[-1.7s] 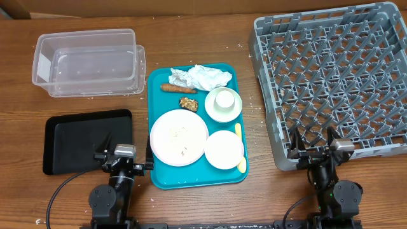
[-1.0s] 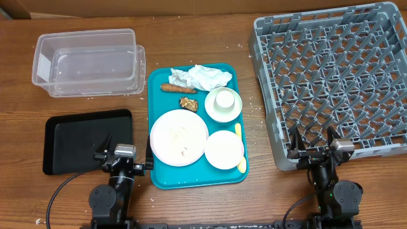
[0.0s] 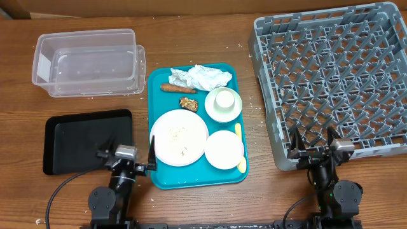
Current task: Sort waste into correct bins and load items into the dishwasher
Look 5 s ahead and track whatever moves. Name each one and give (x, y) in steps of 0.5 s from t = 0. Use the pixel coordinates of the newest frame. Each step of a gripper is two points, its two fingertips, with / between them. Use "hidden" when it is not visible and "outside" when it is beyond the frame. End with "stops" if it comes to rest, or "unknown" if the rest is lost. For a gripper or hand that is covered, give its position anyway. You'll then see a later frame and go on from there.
robot's left gripper: (117, 130)/(152, 136) (131, 124)/(166, 141) (145, 96)/(174, 110) (161, 88)/(184, 91) (173, 98)/(199, 103) (178, 120)/(208, 121) (177, 119)/(206, 117) (181, 122)/(209, 121) (179, 128)/(208, 128) (178, 125)/(207, 125) (180, 124)/(208, 125)

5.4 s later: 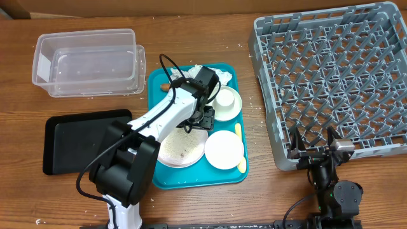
large white plate: (179, 139) (179, 139) (178, 142) (175, 141) (173, 140) (170, 129) (169, 129) (167, 130) (164, 126) (163, 120) (153, 117)
white rice: (179, 141) (179, 141) (178, 144) (176, 144) (174, 143) (171, 134) (170, 134) (168, 134) (165, 131) (164, 124) (154, 119)
robot's left gripper: (186, 124)/(206, 126) (189, 125)/(206, 126) (190, 130)/(206, 132) (193, 134)/(204, 135) (196, 134)/(202, 135) (197, 135)/(198, 135) (197, 136)/(197, 136) (193, 134)/(194, 134) (190, 129)/(190, 129) (189, 125)/(189, 125) (184, 119)/(184, 119)

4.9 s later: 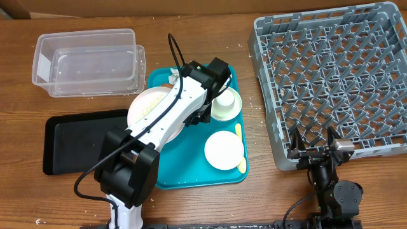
large white plate: (156, 116) (141, 120) (122, 123) (108, 124) (104, 123) (103, 123) (100, 124) (98, 122) (99, 122) (102, 116) (100, 115)
white rice: (157, 118) (143, 124) (124, 129) (110, 134) (106, 135) (105, 138) (102, 142) (99, 146) stops
robot's left gripper: (185, 120)/(185, 120) (176, 120)/(176, 120) (148, 111)/(148, 111) (126, 105)/(126, 105) (120, 100)/(120, 100) (117, 99)/(117, 99) (107, 98)/(107, 98) (98, 98)/(99, 98) (98, 96)/(98, 96) (99, 92)/(99, 92) (94, 96)/(94, 95)

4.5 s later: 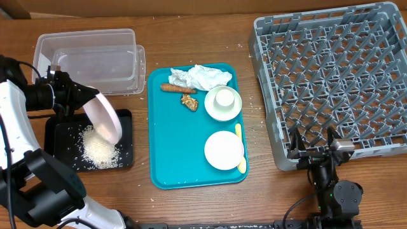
large white plate: (102, 116) (100, 115) (98, 114) (99, 116) (106, 122) (140, 122) (173, 122) (176, 134) (176, 133) (177, 134) (178, 136)
robot's left gripper: (99, 92)/(99, 92) (94, 96)/(94, 95) (90, 89)/(90, 89) (87, 92)/(87, 92) (106, 99)/(106, 99) (161, 101)/(161, 101) (197, 115)/(197, 115) (202, 134)/(202, 134) (199, 133)/(202, 133) (198, 133)/(203, 133) (195, 135)/(202, 136)

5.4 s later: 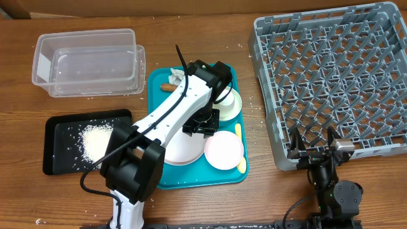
robot's left gripper: (191, 135)/(203, 137) (178, 95)/(202, 95) (177, 95)/(196, 97) (178, 98)/(198, 100) (178, 102)/(200, 104) (178, 106)/(199, 108) (181, 105)/(196, 107) (181, 95)/(197, 96) (178, 107)/(196, 107) (178, 103)/(195, 104) (181, 108)/(190, 109)

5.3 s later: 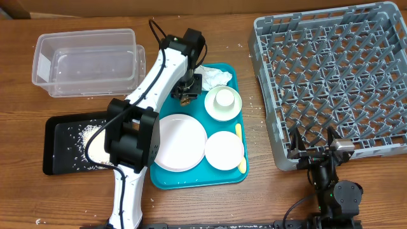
brown food scrap: (185, 99) (155, 87) (115, 105) (96, 126) (90, 136) (85, 147) stops
robot's left gripper: (182, 98)/(191, 98) (152, 85)/(162, 84) (111, 101)/(120, 97) (86, 137)/(95, 130) (81, 150)/(90, 142) (81, 149)/(90, 141) (95, 94)/(113, 82) (160, 65)/(186, 74) (167, 77)/(185, 89) (170, 80)/(184, 90) (168, 82)/(185, 94)

